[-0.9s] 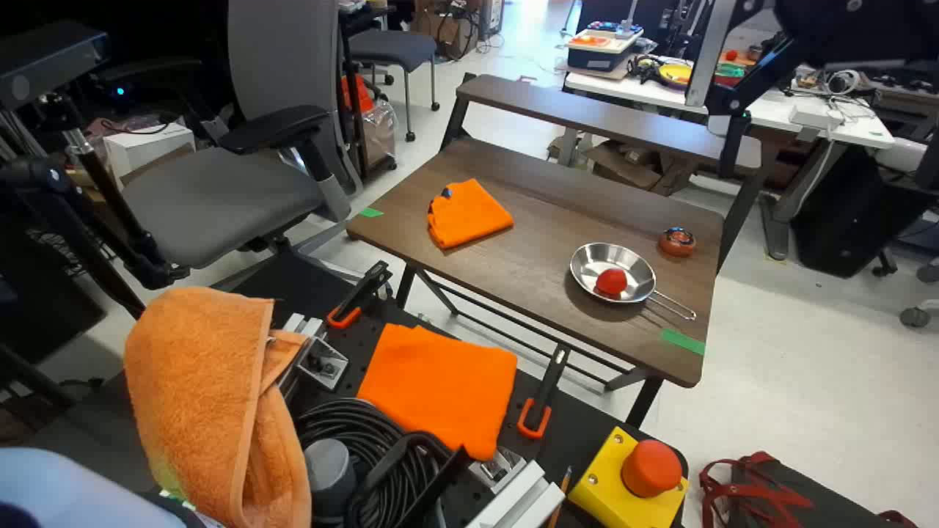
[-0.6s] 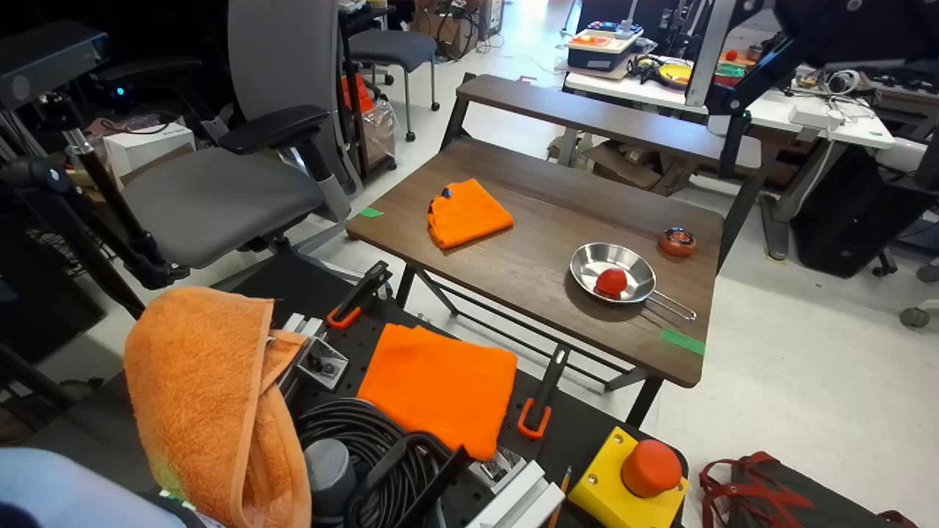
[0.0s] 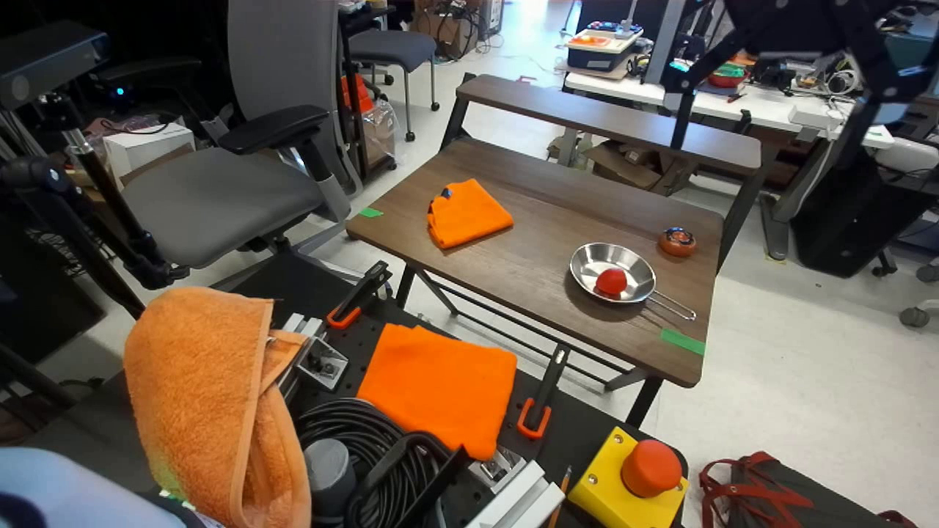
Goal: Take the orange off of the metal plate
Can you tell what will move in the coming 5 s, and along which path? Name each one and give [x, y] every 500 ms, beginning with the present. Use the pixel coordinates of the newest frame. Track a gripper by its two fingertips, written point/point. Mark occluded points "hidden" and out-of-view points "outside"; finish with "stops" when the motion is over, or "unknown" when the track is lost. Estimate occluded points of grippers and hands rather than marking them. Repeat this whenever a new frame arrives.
red-orange round fruit: [612, 282] [612, 282] [612, 282] [612, 282] [612, 282] [608, 279] [611, 238] [616, 188] [620, 137] [591, 155] [577, 186]
gripper: [836, 165]/[685, 149] [726, 170]/[642, 139] [670, 202]/[613, 171] [650, 239]/[603, 209] [633, 273]/[589, 244] [626, 285]/[589, 261] [616, 279]/[595, 266] [629, 213]/[606, 199] [636, 142]/[616, 129] [602, 166]/[587, 154] [586, 196]/[574, 185]

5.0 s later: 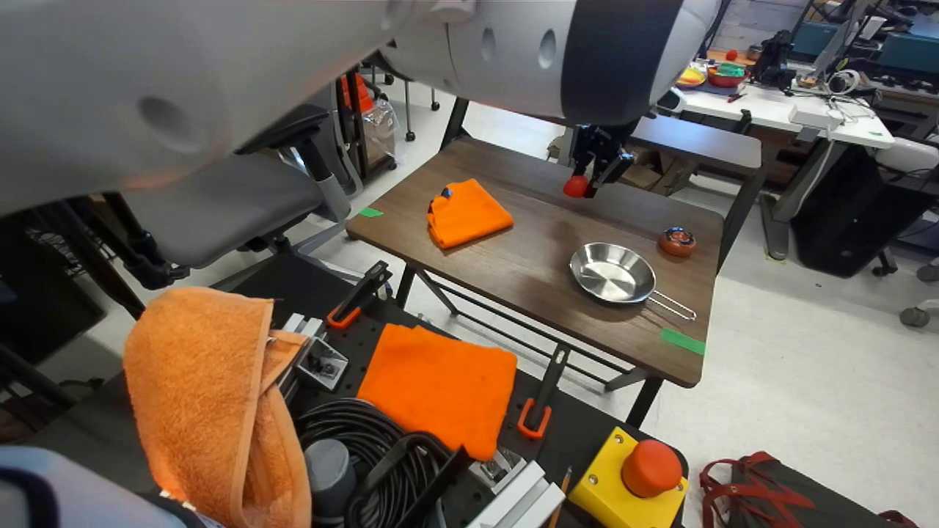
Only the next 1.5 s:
red-orange round fruit: [577, 186] [579, 208] [585, 216] [585, 216]
gripper: [586, 196]/[574, 185] [590, 217]/[578, 206] [602, 222]/[583, 205] [615, 160]/[583, 140]

